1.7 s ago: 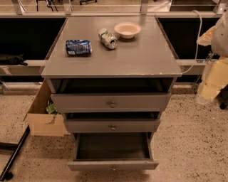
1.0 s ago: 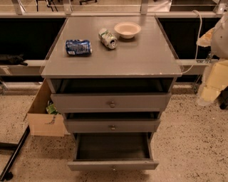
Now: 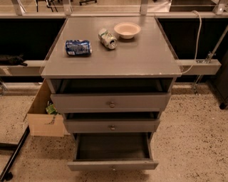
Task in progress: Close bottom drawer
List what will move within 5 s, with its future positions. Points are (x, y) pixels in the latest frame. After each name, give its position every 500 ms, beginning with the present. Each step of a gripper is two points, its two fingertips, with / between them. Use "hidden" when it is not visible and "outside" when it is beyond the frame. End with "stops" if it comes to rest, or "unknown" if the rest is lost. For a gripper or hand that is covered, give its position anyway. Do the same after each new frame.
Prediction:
robot gripper with yellow fingers: outside outside outside outside (177, 152)/(192, 181) (155, 161)/(171, 181) (156, 160)/(169, 181) (137, 144)/(150, 181) (132, 140)/(142, 181) (130, 142)/(139, 181) (126, 147)/(133, 181)

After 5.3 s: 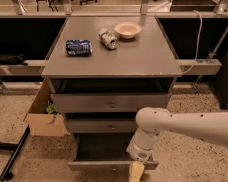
robot gripper with yellow fingers: (127, 150)/(134, 181) (127, 153)/(135, 181) (128, 164)/(136, 181) (133, 161)/(139, 181) (135, 158)/(135, 181) (142, 153)/(133, 181) (155, 145)/(140, 181) (146, 140)/(132, 181) (130, 135)/(115, 173) (133, 135)/(118, 173) (138, 136)/(127, 172)

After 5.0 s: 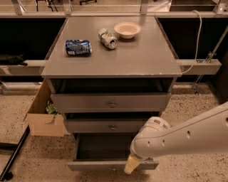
robot gripper with yellow fingers: (138, 136)/(127, 172) (142, 140)/(134, 175) (145, 147)/(136, 178) (147, 155)/(138, 181) (150, 160)/(141, 181) (139, 153)/(129, 181) (132, 150)/(123, 181) (134, 153)/(126, 181) (142, 161)/(134, 181) (144, 163)/(137, 181) (146, 164)/(139, 181)

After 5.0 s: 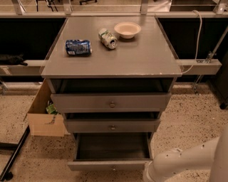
robot gripper with yellow fingers: (146, 164)/(139, 181) (144, 162)/(137, 181) (138, 157)/(131, 181) (137, 162)/(132, 179) (136, 167)/(133, 175) (135, 170)/(133, 173) (135, 170)/(133, 173) (136, 169)/(134, 172) (135, 167)/(134, 170) (135, 165)/(133, 168) (134, 164)/(133, 166)

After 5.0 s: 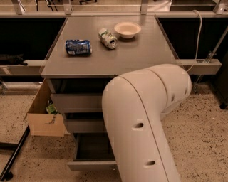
robot gripper with yellow fingers: (134, 164)/(133, 166) (134, 164)/(133, 167) (136, 168)/(135, 170) (138, 172)/(137, 174) (141, 178)/(139, 179) (143, 181)/(141, 181) (141, 181)/(140, 181) (149, 181)/(147, 181) (150, 178)/(149, 181) (150, 178)/(148, 181) (150, 181)/(148, 181)

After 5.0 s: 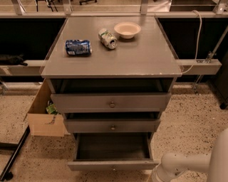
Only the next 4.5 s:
robot gripper with yellow fingers: (150, 181)/(148, 181) (148, 181)/(146, 181) (144, 179)/(143, 180) (142, 177)/(141, 179) (143, 179)/(142, 180) (145, 181)/(143, 181) (145, 181)/(144, 181) (143, 181)/(142, 181) (139, 181)/(139, 181) (138, 181)/(138, 181)

